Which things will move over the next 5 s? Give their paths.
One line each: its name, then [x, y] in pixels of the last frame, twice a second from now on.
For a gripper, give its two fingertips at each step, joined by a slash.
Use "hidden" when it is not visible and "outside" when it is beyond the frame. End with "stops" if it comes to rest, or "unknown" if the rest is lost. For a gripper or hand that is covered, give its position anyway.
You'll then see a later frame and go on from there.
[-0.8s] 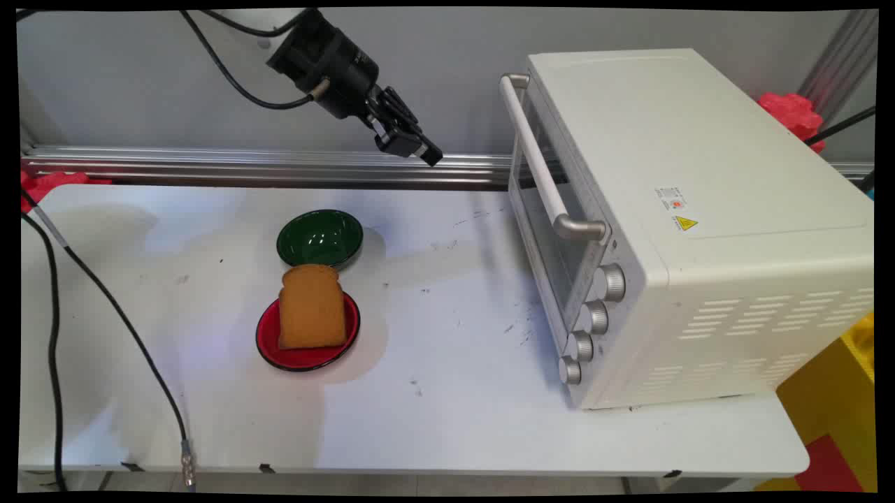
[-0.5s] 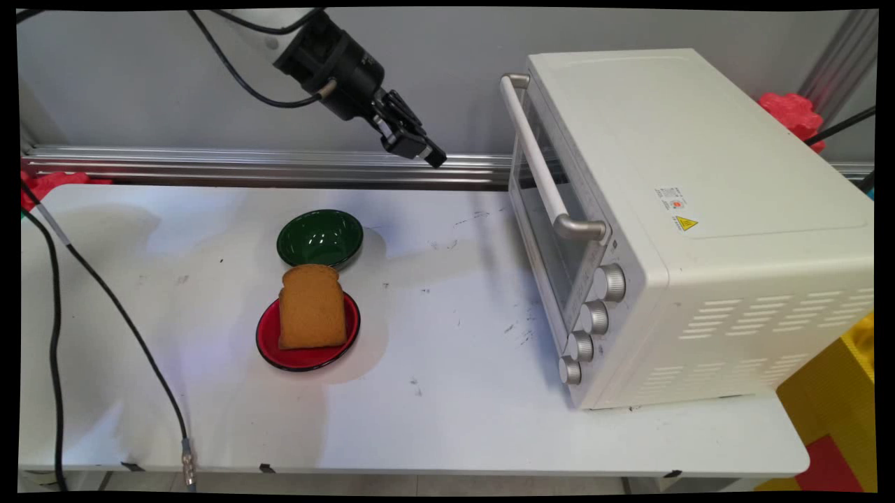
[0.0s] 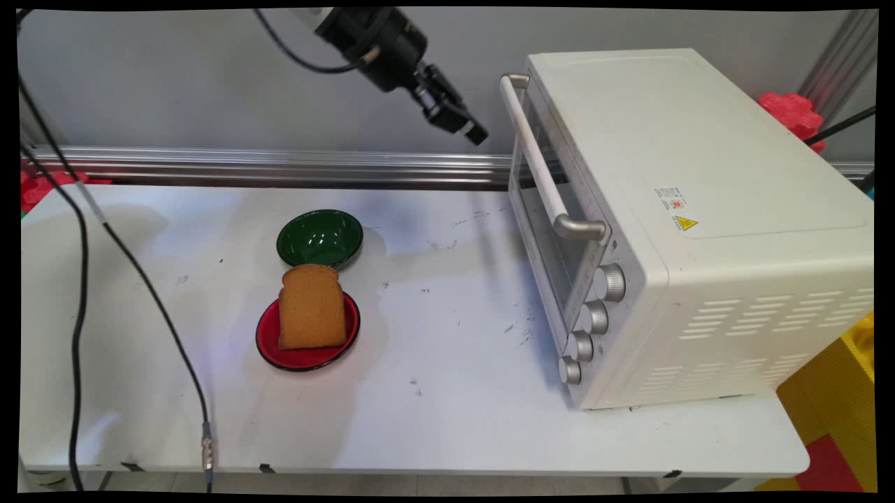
toaster oven door: [548, 204] [548, 204] [548, 204] [548, 204] [548, 204] [548, 204] [538, 207] [523, 212] [509, 217] [497, 223] [486, 230]
robot gripper: [478, 142]/[484, 134] [518, 122]/[524, 113] [539, 127]/[545, 120] [547, 134]/[553, 126] [548, 141]/[553, 132] [548, 147]/[553, 139] [528, 156]/[532, 147] [497, 165]/[501, 156] [471, 178]/[475, 170] [452, 195]/[456, 187] [439, 213]/[443, 204]

